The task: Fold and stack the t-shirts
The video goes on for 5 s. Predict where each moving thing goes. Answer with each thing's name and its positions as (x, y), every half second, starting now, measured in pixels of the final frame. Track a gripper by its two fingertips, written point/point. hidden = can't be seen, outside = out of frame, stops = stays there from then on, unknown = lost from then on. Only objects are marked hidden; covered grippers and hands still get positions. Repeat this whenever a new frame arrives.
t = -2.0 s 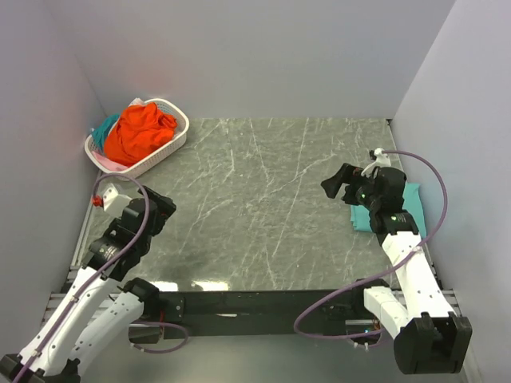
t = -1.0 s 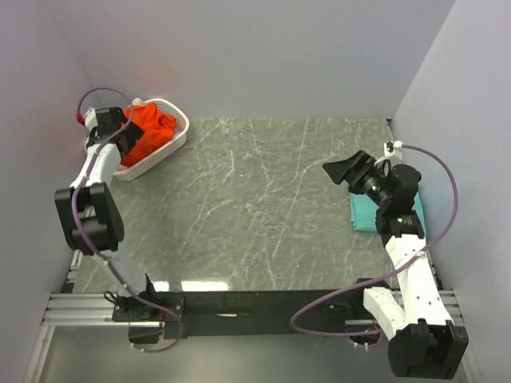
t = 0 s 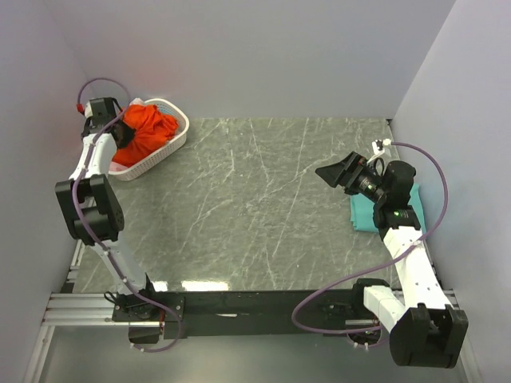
orange t-shirt: (141, 133) (130, 128) (133, 116) (199, 149) (218, 184) (230, 209) (228, 209) (227, 209) (227, 206) (237, 185) (242, 159)
robot's left gripper: (131, 138)/(132, 138) (108, 94)/(108, 94) (107, 51)/(108, 51) (172, 58)/(173, 58) (198, 146)/(199, 145) (188, 192)/(188, 192) (182, 197)/(183, 196) (179, 197)/(180, 196) (176, 193)/(177, 192) (157, 146)/(158, 146) (141, 126)/(141, 126)
robot's right gripper: (317, 169)/(331, 174) (317, 170)/(331, 175) (316, 171)/(330, 176) (316, 173)/(329, 178) (310, 179)/(328, 185) (276, 211)/(296, 213) (259, 220)/(277, 221) (266, 222)/(268, 222) (276, 210)/(276, 210) (311, 154)/(311, 154) (356, 132)/(356, 132)

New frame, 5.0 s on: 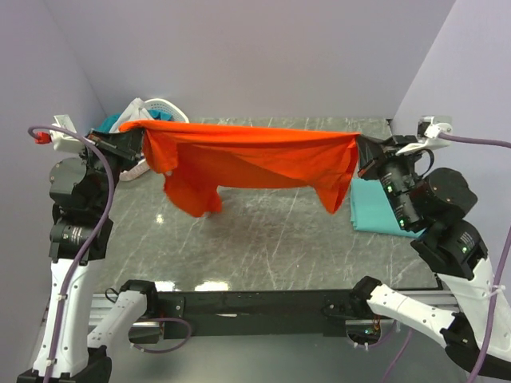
orange t-shirt: (242, 160) (251, 157) (262, 100) (246, 171) (239, 203) (239, 203) (239, 203) (239, 203) (239, 203) (238, 201) (235, 199)
robot's left gripper: (141, 127)/(141, 127) (170, 95)/(171, 94) (180, 81)/(181, 80) (171, 213)/(188, 198) (168, 216)/(188, 197) (187, 209)/(207, 193) (189, 213)/(209, 198) (186, 213)/(207, 198) (181, 221)/(201, 204) stops
robot's right gripper: (355, 133)/(355, 133) (350, 110)/(350, 110) (362, 100)/(362, 100) (334, 205)/(349, 208) (310, 198)/(331, 203) (285, 200)/(306, 202) (285, 207)/(306, 209) (301, 215)/(324, 217) (314, 247)/(333, 254) (320, 238)/(320, 238) (307, 204)/(307, 204)

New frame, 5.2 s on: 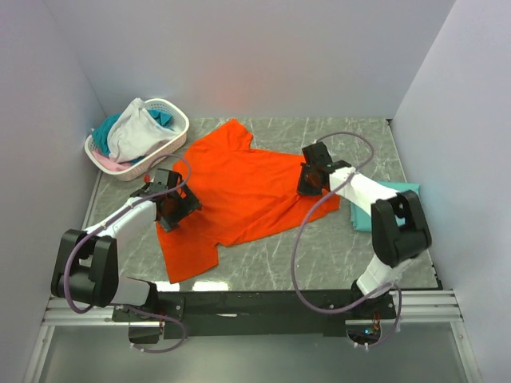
robot's right gripper: (301, 193)/(301, 193) (299, 188)/(309, 190) (307, 195)/(318, 197) (302, 195)/(312, 197) (300, 193)/(310, 194) (301, 197)/(302, 197) (308, 202)/(308, 202) (323, 233)/(323, 233) (328, 236)/(330, 237) (327, 235)/(335, 237) (326, 239)/(326, 239)

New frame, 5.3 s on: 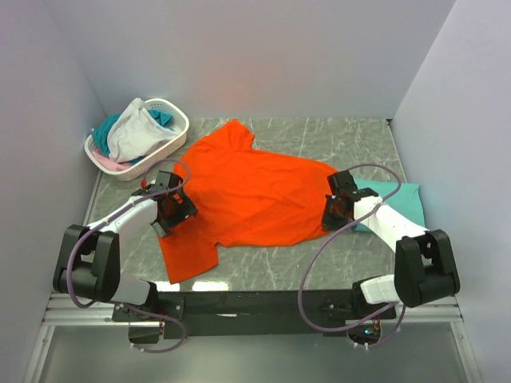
robot's left gripper: (172, 232)/(193, 216) (172, 232)/(193, 216) (172, 233)/(193, 217) (172, 233)/(193, 217) (172, 233)/(193, 216) (172, 233)/(193, 216) (171, 232)/(193, 216) (167, 255)/(187, 234) (170, 285)/(187, 264) (175, 283)/(188, 267) (184, 277)/(185, 276)
robot's right gripper: (325, 229)/(325, 229) (323, 221)/(326, 222) (319, 218)/(327, 220) (319, 225)/(327, 227) (324, 228)/(324, 228) (331, 240)/(331, 240) (328, 231)/(328, 231) (328, 227)/(328, 227) stops

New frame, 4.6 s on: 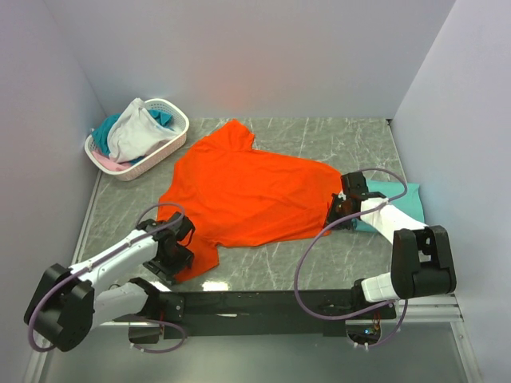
orange t-shirt: (238, 201) (240, 190) (241, 177) (243, 174) (244, 198) (244, 222) (239, 239) stops
robot's left gripper: (176, 283)/(188, 268) (184, 275)/(184, 275) (172, 198)/(172, 198) (115, 125)/(115, 125) (19, 110)/(19, 110) (151, 95)/(154, 93) (182, 152)/(205, 144) (182, 165)/(205, 153) (199, 181)/(215, 172) (208, 173)/(212, 171) (216, 162)/(216, 162)
robot's right gripper: (325, 227)/(325, 227) (325, 224)/(325, 224) (332, 194)/(332, 194) (377, 135)/(377, 135) (440, 159)/(440, 159) (361, 138)/(361, 138) (323, 161)/(336, 166) (321, 181)/(335, 186) (316, 190)/(330, 194) stops

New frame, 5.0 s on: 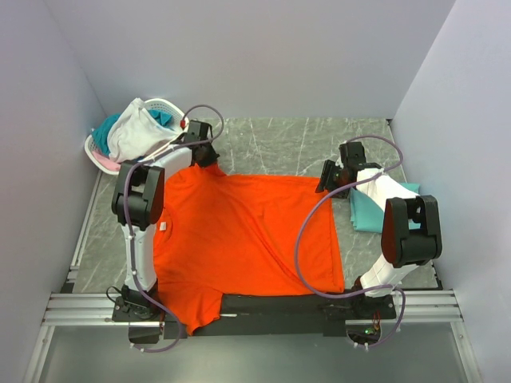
orange t-shirt: (238, 238) (239, 236) (239, 235) (239, 235) (239, 235) (239, 235) (239, 235) (239, 235) (240, 232) (243, 222) (245, 213)
robot's left gripper: (216, 162)/(216, 162) (223, 154)/(223, 154) (216, 152)/(237, 145) (213, 153)/(231, 148) (210, 167)/(228, 162) (217, 155)/(235, 150) (214, 149)/(236, 143) (195, 151)/(219, 142) (183, 181)/(205, 170) (190, 168)/(210, 157) (190, 164)/(211, 153)
robot's right gripper: (316, 191)/(329, 195) (317, 191)/(330, 196) (317, 193)/(330, 197) (317, 193)/(330, 197) (317, 193)/(330, 197) (317, 193)/(330, 197) (317, 193)/(330, 197) (311, 193)/(324, 196) (305, 192)/(319, 195) (316, 171)/(329, 174) (318, 164)/(331, 167)

